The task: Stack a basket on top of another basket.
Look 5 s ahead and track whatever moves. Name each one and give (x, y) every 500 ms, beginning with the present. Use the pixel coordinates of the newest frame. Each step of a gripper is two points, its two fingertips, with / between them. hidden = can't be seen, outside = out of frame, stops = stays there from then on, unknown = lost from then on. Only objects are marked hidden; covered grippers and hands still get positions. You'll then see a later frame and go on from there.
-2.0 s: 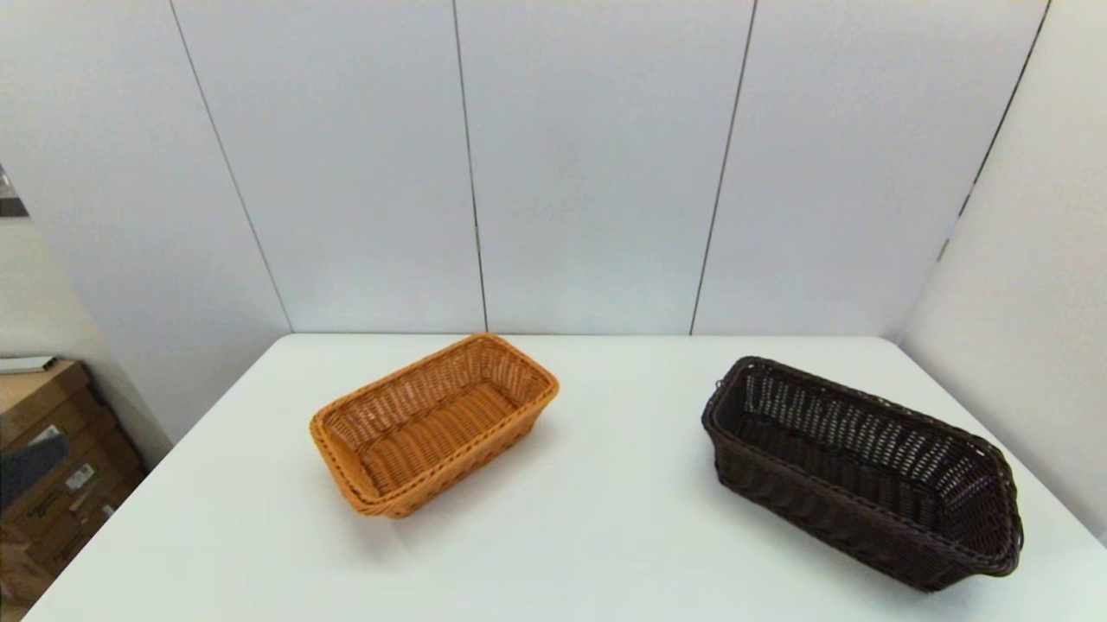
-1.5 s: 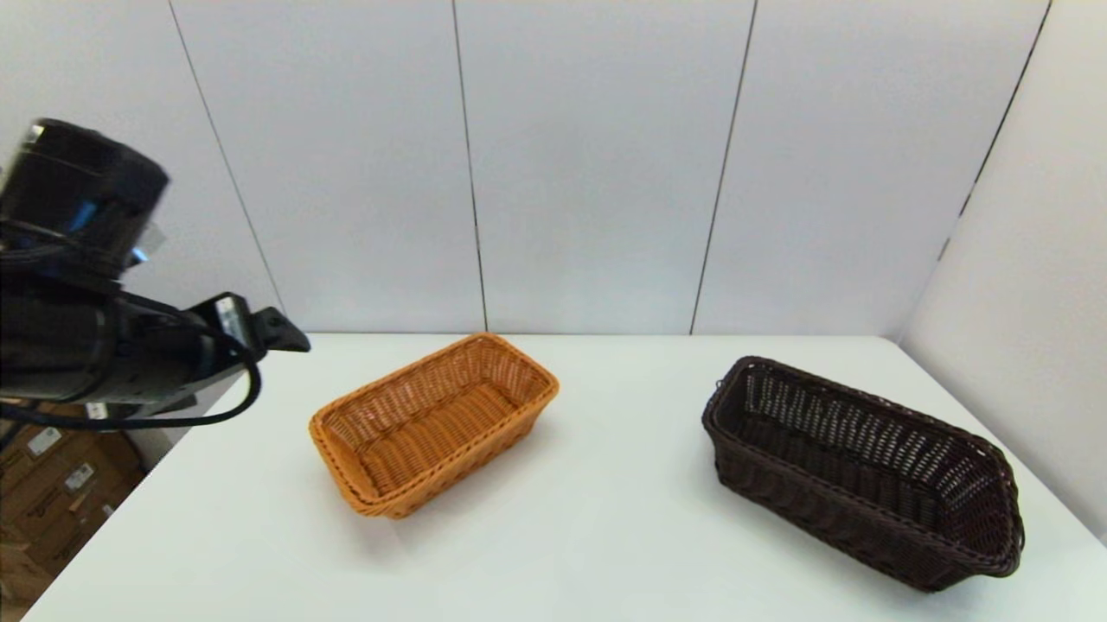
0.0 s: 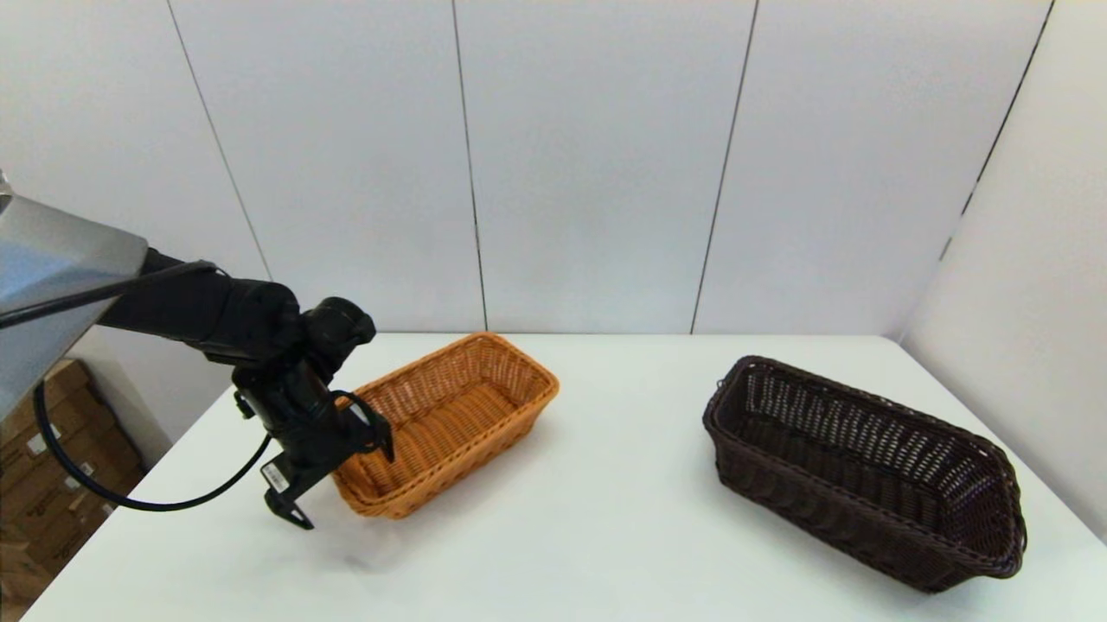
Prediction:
orange wicker basket: (436, 427) (436, 427) (437, 426) (442, 420) (464, 405) (504, 410) (540, 454) (576, 499) (579, 508) (566, 497) (566, 499)
robot's left gripper: (312, 517)/(384, 458) (323, 527)/(386, 478) (356, 503)/(367, 495) (380, 487)/(389, 478) (396, 458)/(404, 449) (422, 470)/(432, 463) (469, 491)/(479, 489) (465, 517)/(476, 516) (458, 523)/(468, 521) (447, 517)/(457, 515) (425, 519)/(470, 514)

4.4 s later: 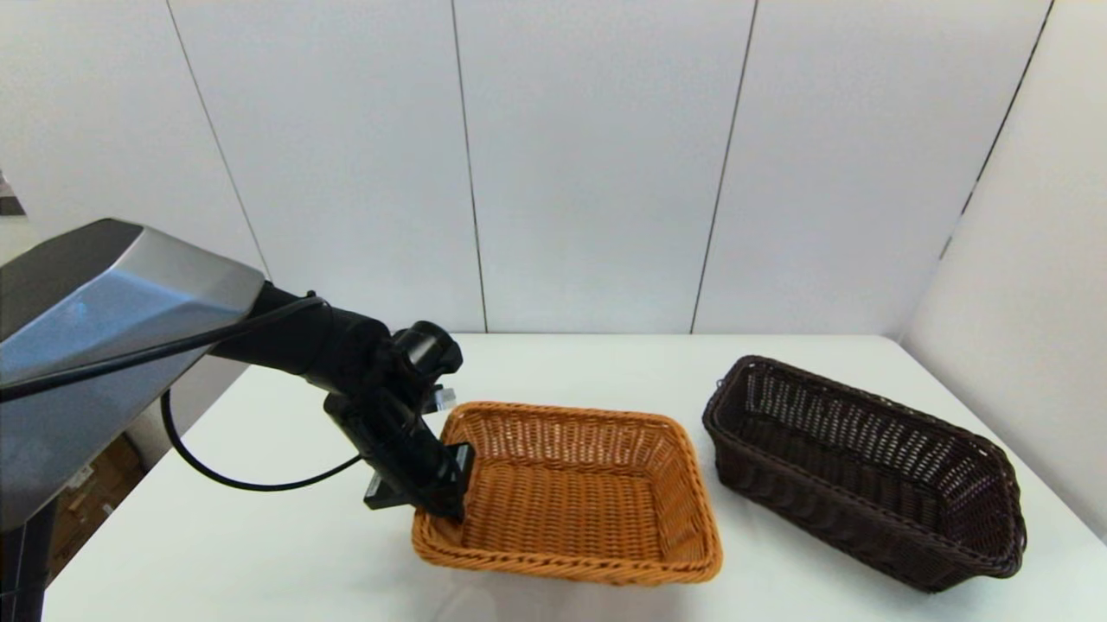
robot's left gripper: (448, 515)/(458, 514) (431, 519)/(469, 514) (406, 482)/(470, 477) (290, 404)/(365, 392) (107, 410)/(205, 388) outside/(89, 526) outside outside outside outside outside

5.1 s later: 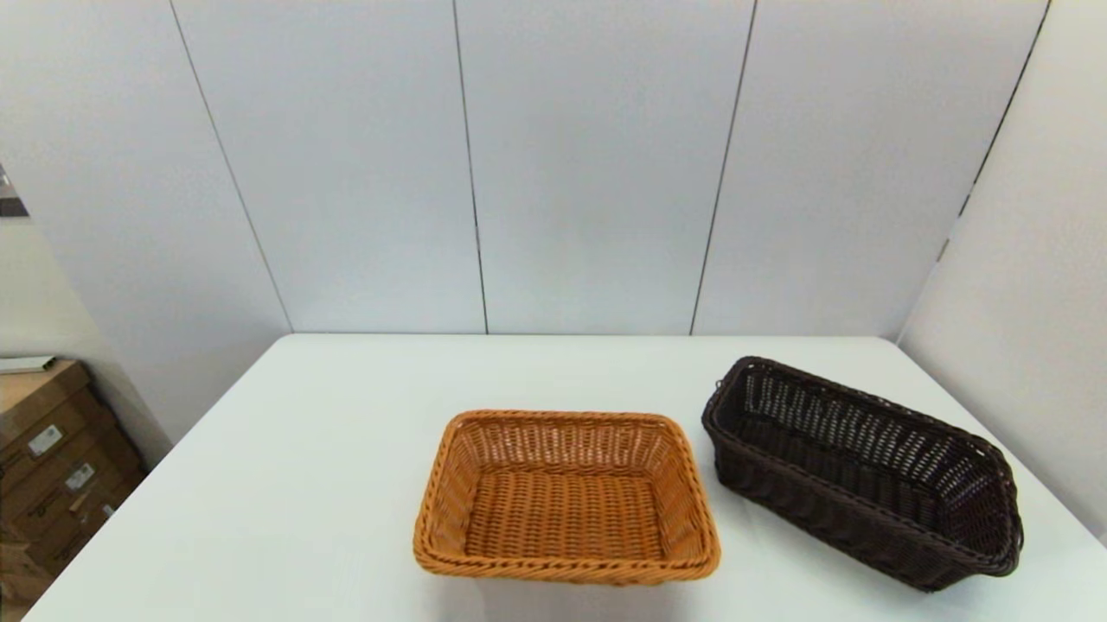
dark brown wicker basket: (863, 472) (863, 472) (863, 472) (863, 472) (863, 465) (871, 446) (887, 421) (866, 405) (789, 403) (680, 411) (595, 422)
robot's right gripper: outside (938, 448)/(1060, 498) (953, 503)/(1066, 570) (931, 515)/(1011, 572) (954, 539)/(968, 549) (963, 524)/(975, 535) (991, 479)/(999, 491) (988, 475)/(999, 488) (913, 452)/(927, 463) (797, 435)/(811, 441) (722, 432)/(736, 437)

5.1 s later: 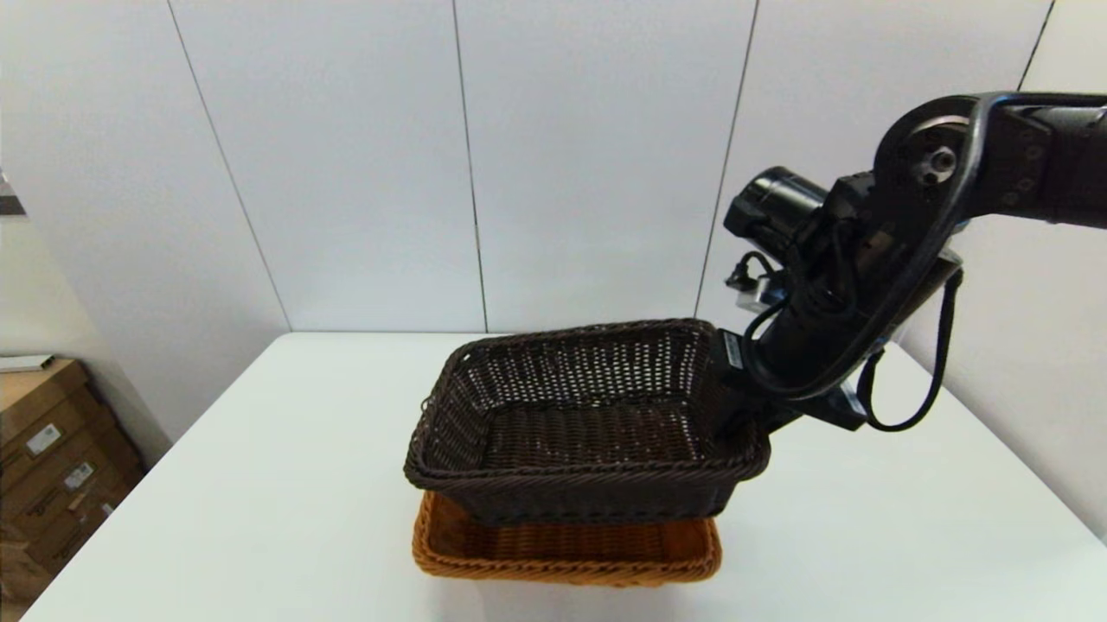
dark brown wicker basket: (586, 423) (531, 442) (531, 454) (545, 453) (558, 451) (570, 448) (564, 440) (566, 426) (579, 411) stops
robot's right gripper: (714, 433)/(728, 438) (663, 445)/(676, 450) (661, 447)/(674, 452) (669, 426)/(681, 431) (684, 413)/(696, 418) (694, 398)/(705, 403) (676, 378)/(687, 384) (682, 369)/(692, 375) (697, 354)/(707, 361) (695, 357)/(705, 363) (692, 369)/(702, 375)

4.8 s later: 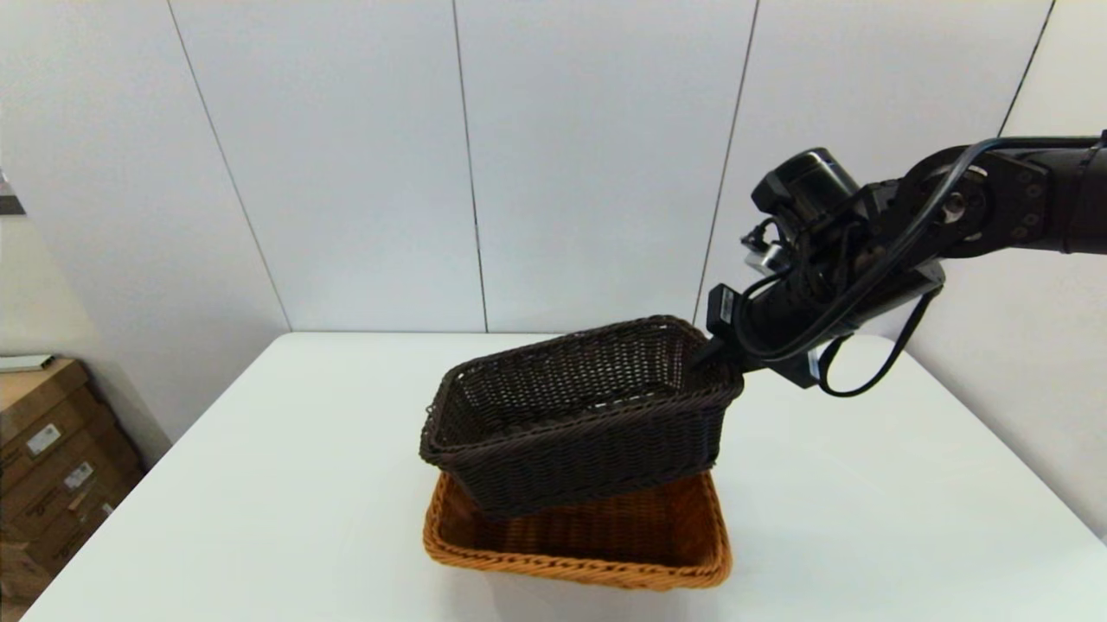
dark brown wicker basket: (583, 416) (579, 425) (566, 427) (566, 430) (567, 430) (563, 461) stops
robot's right gripper: (692, 364)/(702, 370) (690, 375)/(700, 381) (678, 376)/(688, 382) (678, 385)/(688, 391) (678, 395)/(688, 401) (660, 397)/(714, 422) (685, 364)/(757, 401) (784, 345)/(876, 396) (1050, 443)/outside outside outside

